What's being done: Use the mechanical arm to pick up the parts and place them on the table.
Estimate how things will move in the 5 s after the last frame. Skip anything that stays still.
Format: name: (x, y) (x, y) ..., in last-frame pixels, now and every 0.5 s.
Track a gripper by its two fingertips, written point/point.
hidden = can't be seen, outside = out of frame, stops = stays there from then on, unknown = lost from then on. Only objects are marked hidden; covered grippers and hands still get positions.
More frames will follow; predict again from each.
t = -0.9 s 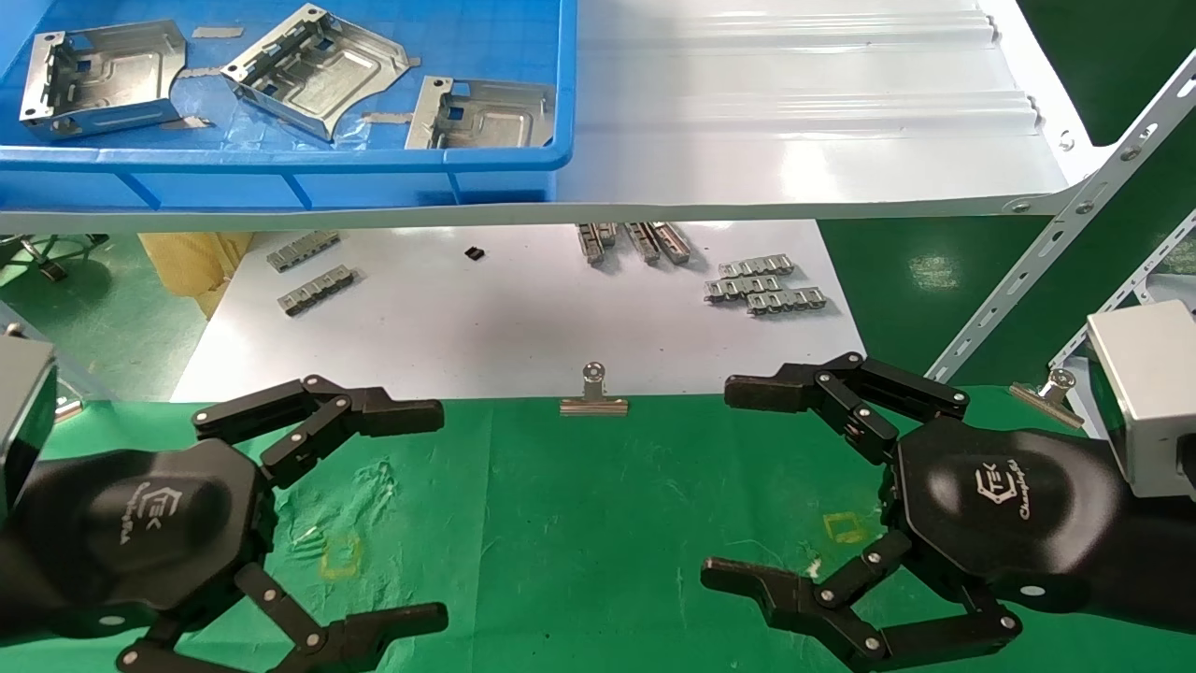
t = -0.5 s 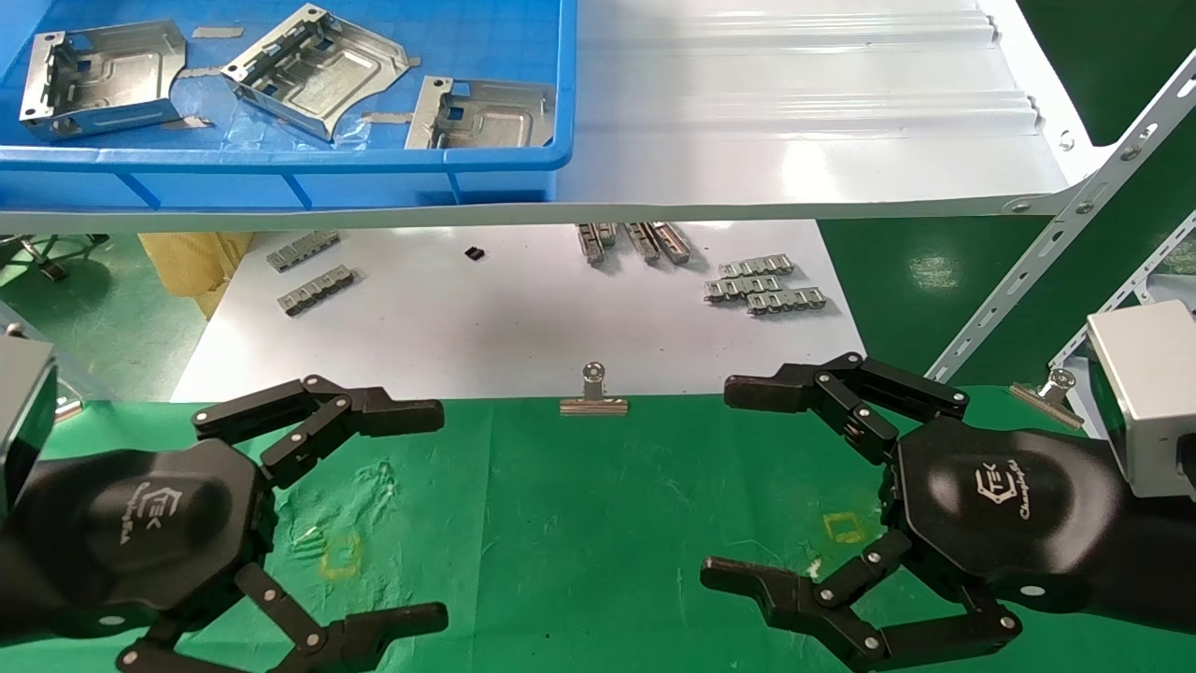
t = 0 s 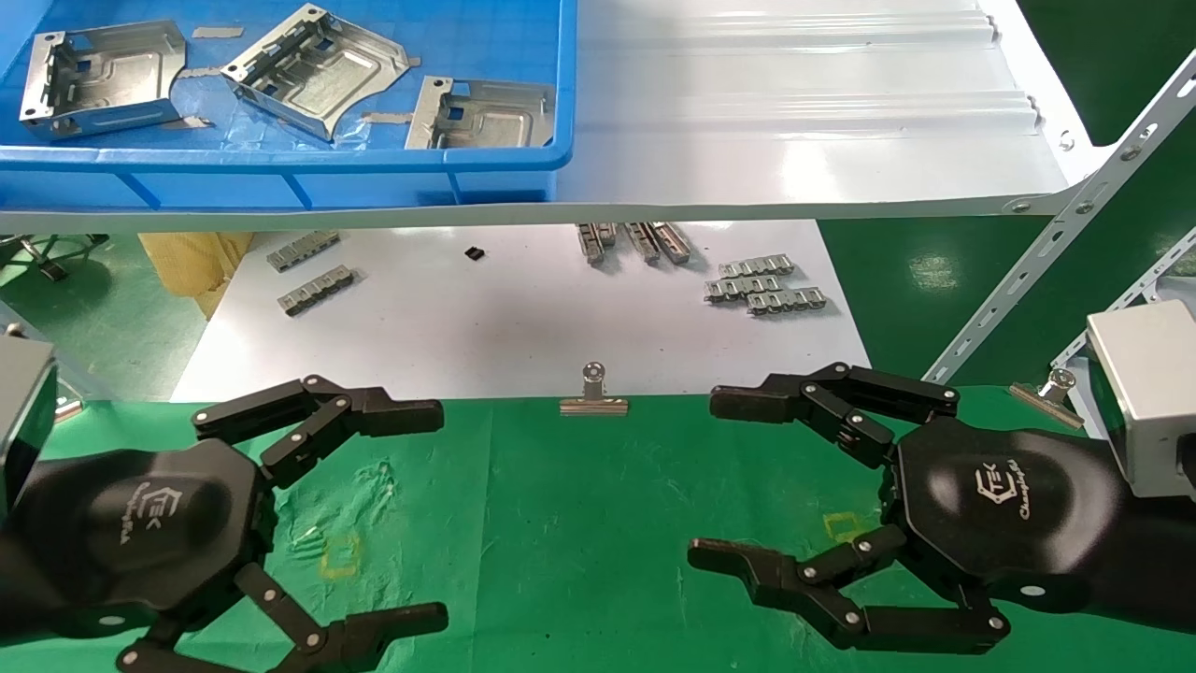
silver stamped metal bracket: (321, 71) (321, 71) (321, 71) (321, 71) (321, 71) (323, 72) (326, 75) (336, 68) (369, 25) (353, 213) (325, 458)
robot's left gripper: (441, 591)/(437, 425) (441, 591)/(437, 425) (441, 591)/(437, 425) (433, 396)/(414, 244) outside (302, 23)/outside (300, 43)/(243, 1) (297, 45)/(272, 25) outside (348, 83)/(342, 63) (329, 431)/(331, 416)
robot's right gripper: (705, 557)/(715, 399) (689, 517)/(696, 426) (684, 482)/(686, 455) (684, 473)/(684, 464) (684, 472)/(684, 464) (684, 475)/(685, 461) (685, 501)/(690, 438) (699, 544)/(708, 407) (713, 570)/(722, 392) stops

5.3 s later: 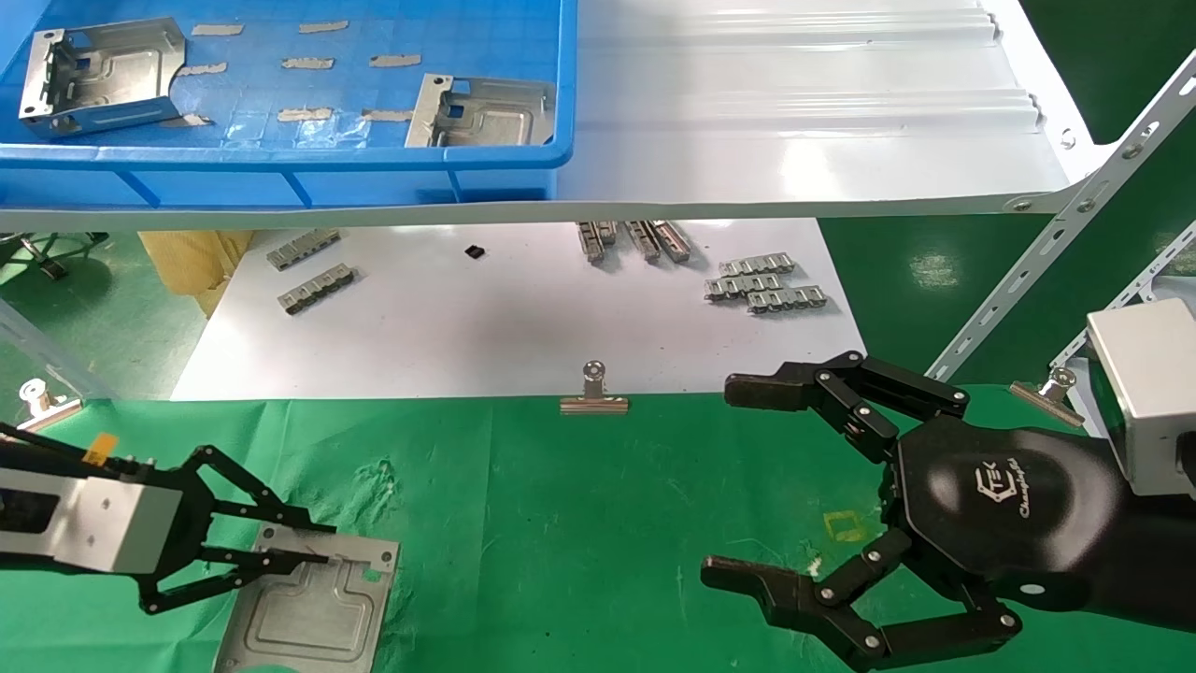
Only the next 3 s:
silver stamped metal bracket: (308, 606) (307, 590) (306, 575) (305, 563) stops
robot's left gripper: (314, 519)/(318, 505) (306, 520)/(309, 506) (323, 501)/(326, 471) (336, 485)/(335, 417) (363, 504)/(359, 406) (407, 515)/(399, 403) (433, 531)/(424, 404)

